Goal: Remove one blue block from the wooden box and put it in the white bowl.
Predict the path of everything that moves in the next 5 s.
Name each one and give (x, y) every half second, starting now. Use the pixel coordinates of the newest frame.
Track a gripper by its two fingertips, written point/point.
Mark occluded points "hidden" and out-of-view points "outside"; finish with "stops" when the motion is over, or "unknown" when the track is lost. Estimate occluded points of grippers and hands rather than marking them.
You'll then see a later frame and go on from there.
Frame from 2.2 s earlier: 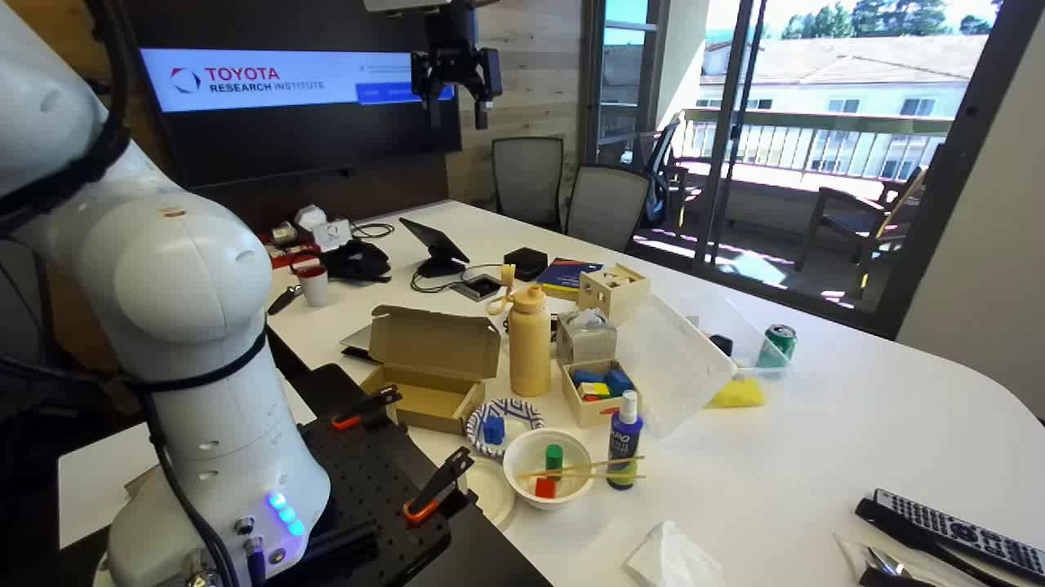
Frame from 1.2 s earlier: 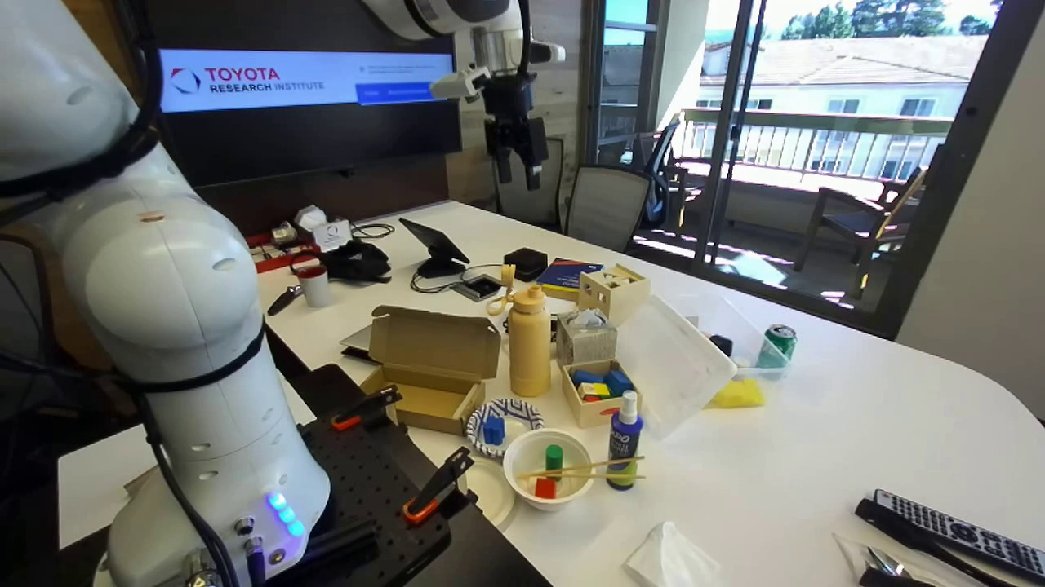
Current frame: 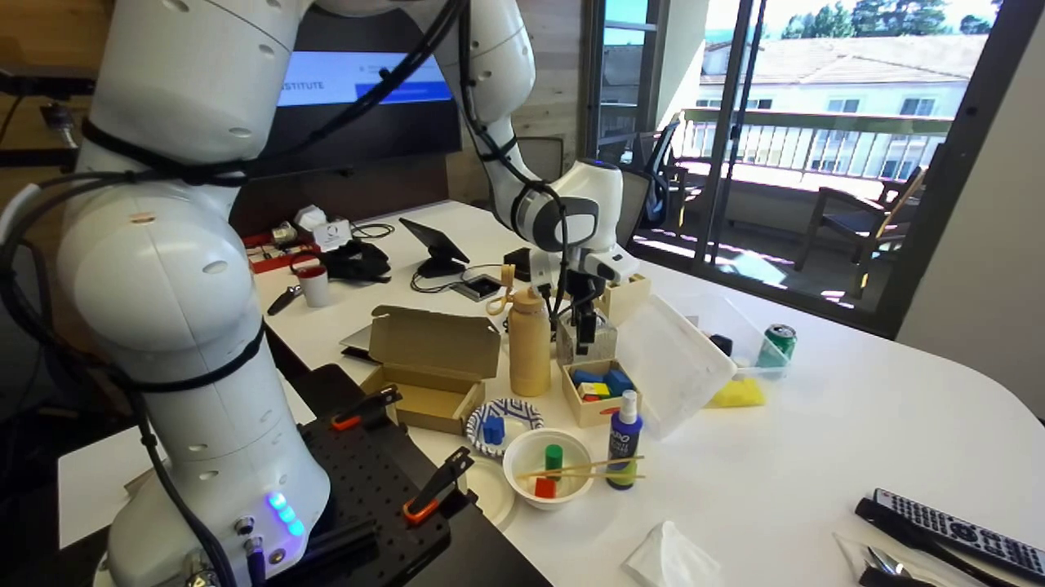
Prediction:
gripper: (583, 352)/(577, 326) (587, 370)/(582, 344) (592, 380)/(588, 356) (592, 386)/(589, 366) (589, 385)/(587, 369) (582, 384)/(581, 370) (574, 385)/(573, 369) stops

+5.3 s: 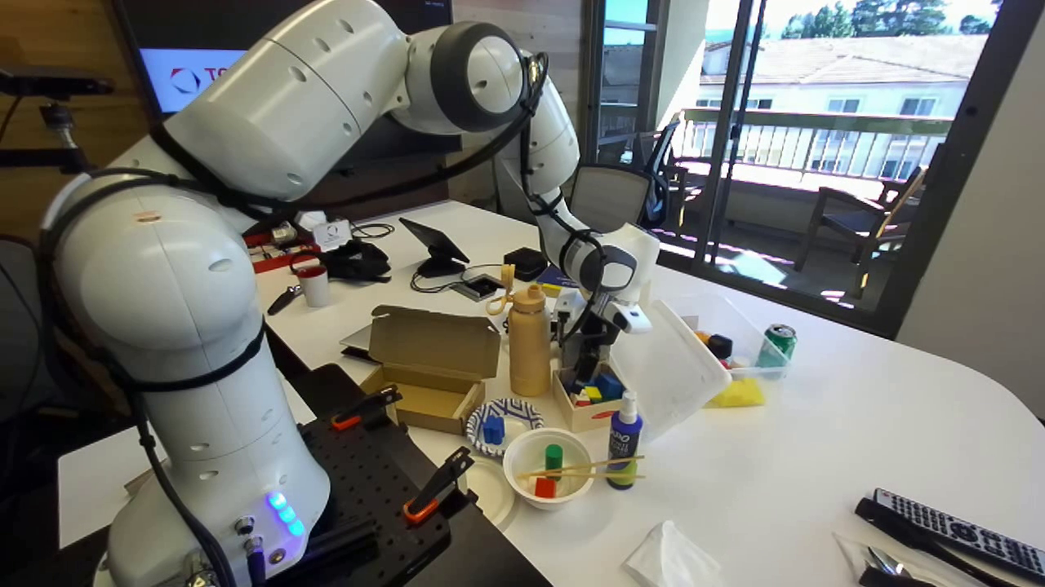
gripper: (576, 392)/(578, 372) (579, 397)/(580, 377) (581, 398)/(584, 378) (580, 396)/(582, 382) (579, 392)/(581, 384) (579, 391)/(580, 383) (577, 367)/(578, 360) (573, 371)/(574, 357) (581, 380)/(583, 361) (577, 395)/(579, 376) (577, 399)/(578, 379)

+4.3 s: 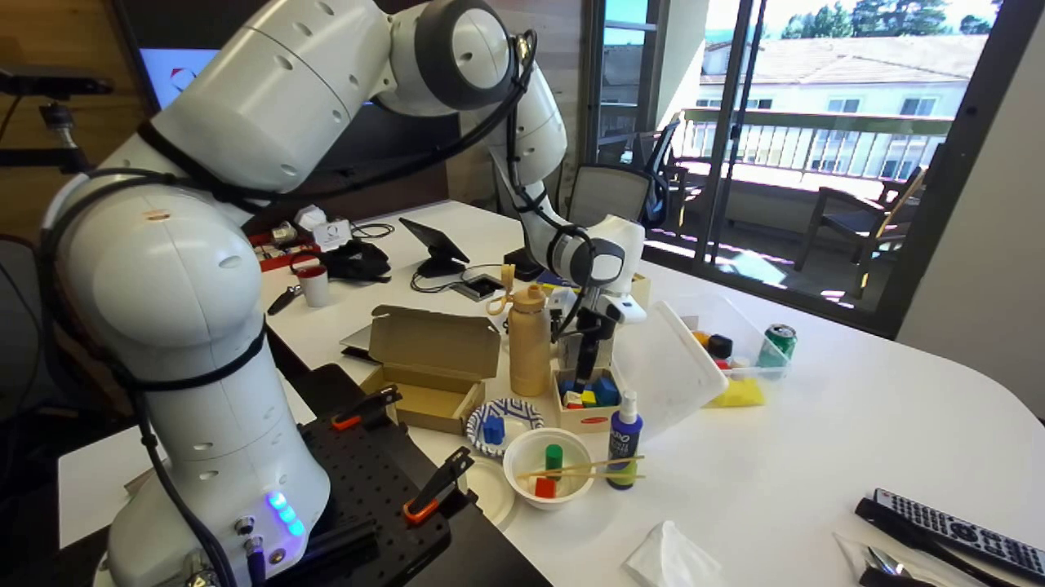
blue block: (575, 386) (575, 386) (574, 385) (572, 382) (572, 380) (574, 363) (554, 354) (543, 392) (544, 410) (541, 432) (524, 466)
gripper: (579, 391)/(581, 372) (577, 398)/(579, 378) (577, 398)/(578, 380) (574, 397)/(574, 389) (573, 398)/(573, 398) (574, 384)/(574, 384) (551, 376)/(551, 376) (538, 412)/(538, 412) (544, 441)/(544, 441) (539, 448)/(552, 435) (531, 452)/(557, 426)

